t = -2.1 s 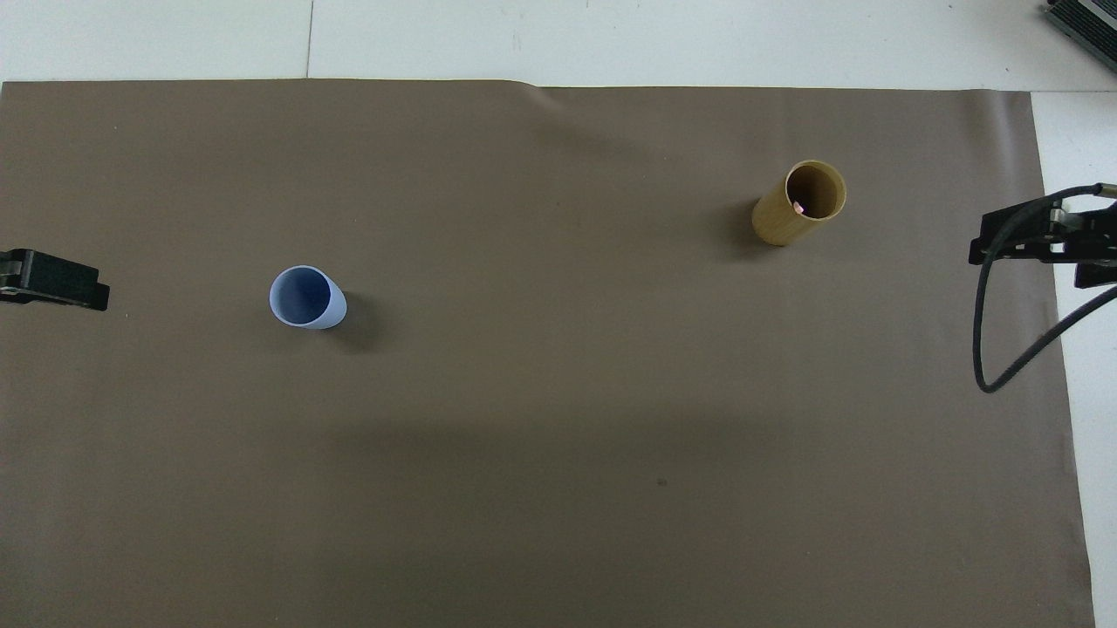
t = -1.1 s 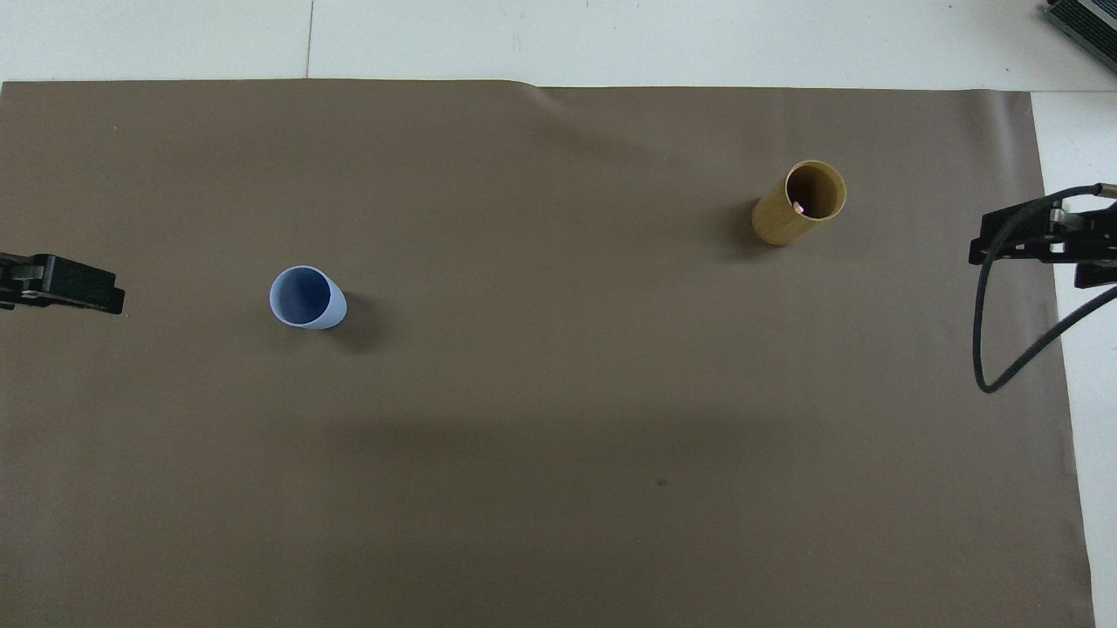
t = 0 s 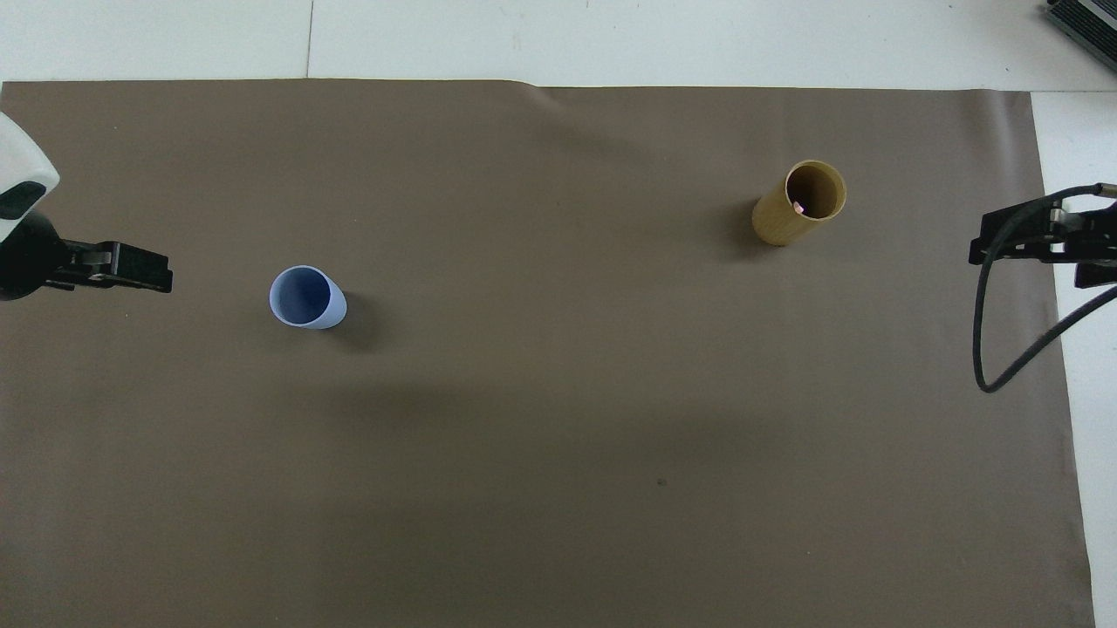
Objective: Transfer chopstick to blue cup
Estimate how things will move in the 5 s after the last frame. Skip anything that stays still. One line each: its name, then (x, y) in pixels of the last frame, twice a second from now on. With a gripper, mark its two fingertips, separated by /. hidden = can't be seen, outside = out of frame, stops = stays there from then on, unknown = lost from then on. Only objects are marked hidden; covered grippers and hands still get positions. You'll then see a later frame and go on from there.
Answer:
blue cup: (307, 298) (307, 298) (307, 298) (307, 298) (307, 298) (308, 293) (318, 276) (336, 251) (493, 253) (567, 258) (598, 280)
robot's left gripper: (161, 278)/(69, 277) (244, 264)/(167, 272) (300, 279)/(233, 288) (299, 288)/(233, 297) (307, 289)/(243, 298) (294, 293)/(262, 296) (267, 278)/(265, 279) (281, 245)/(278, 246) (456, 257)/(453, 258) (538, 257)/(535, 257) (569, 281)/(566, 281)

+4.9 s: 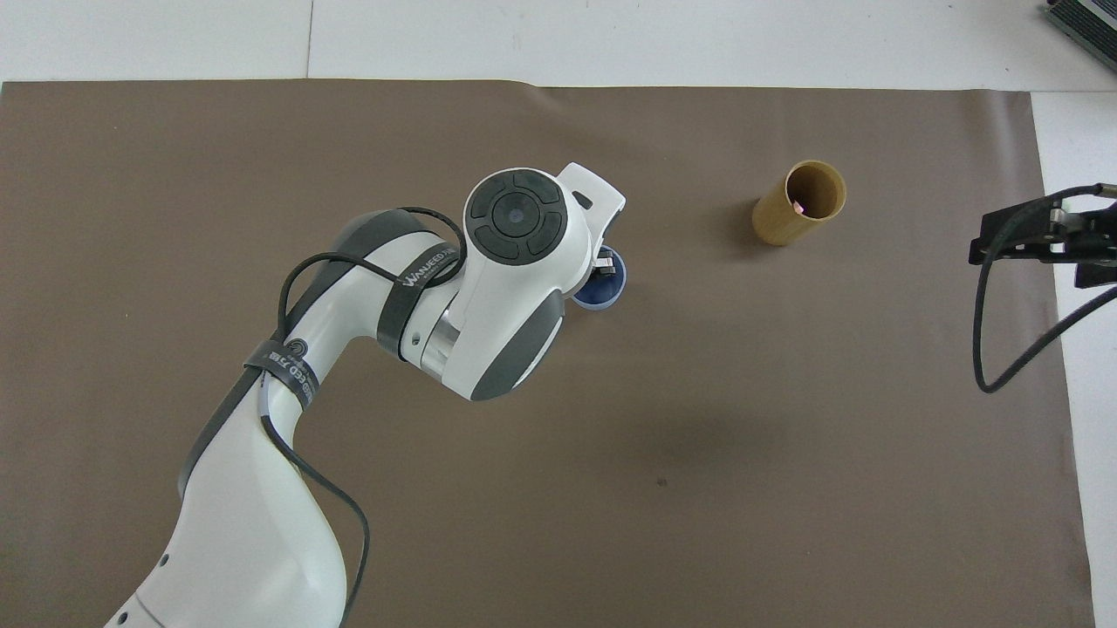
robot's left gripper: (565, 278)/(562, 278) (574, 284)/(571, 284) (584, 280)/(582, 281) (586, 279)/(581, 280) (594, 275)/(569, 281) (580, 238)/(510, 258) (416, 250)/(333, 259) (296, 272)/(213, 270) (177, 271)/(90, 263) (98, 296)/outside (90, 303)/outside
robot's right gripper: (1081, 270)/(980, 249) (1081, 270)/(980, 249) (1081, 270)/(980, 249) (1081, 270)/(980, 249) (1081, 270)/(980, 249) (1081, 270)/(980, 249) (1081, 270)/(980, 249) (1081, 270)/(980, 249) (1079, 270)/(977, 250) (1054, 271)/(953, 255) (925, 220)/(838, 217)

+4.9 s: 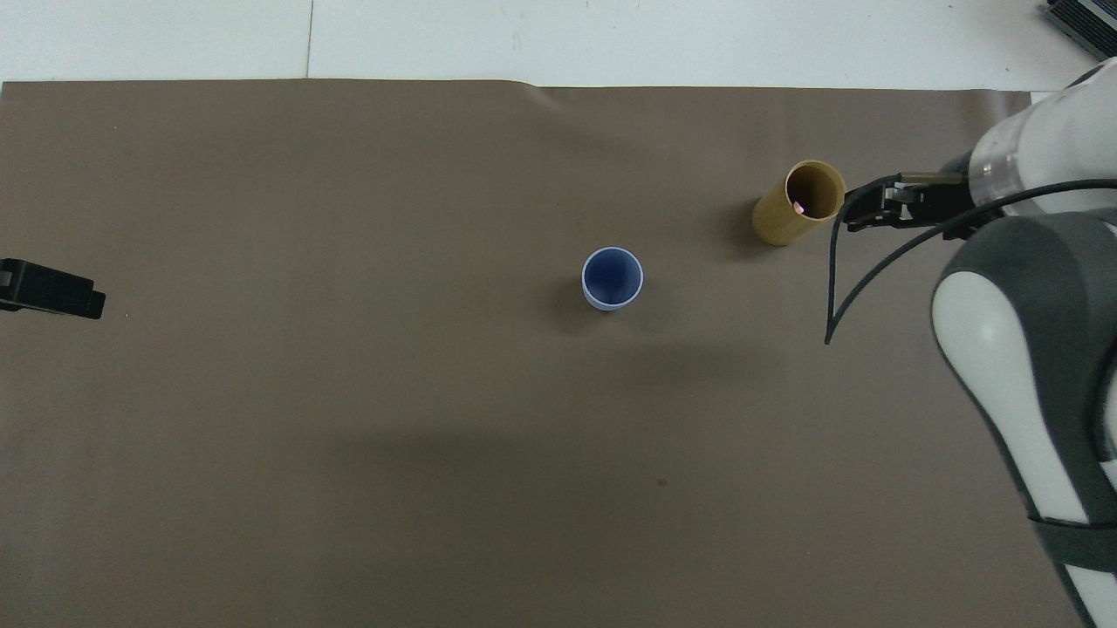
pink chopstick: (794, 209) hidden hidden (787, 193) (743, 221) (646, 258) hidden (625, 298) stops
robot's right gripper: (944, 225)/(855, 220) (845, 204)/(789, 209) (809, 206)/(801, 208) (836, 194)/(827, 195) (800, 231)/(791, 231) (662, 284)/(653, 282) (650, 293)/(642, 292) (663, 286)/(625, 279) (831, 234)/(749, 206) (1045, 272)/(943, 253) (1109, 296)/(998, 279)

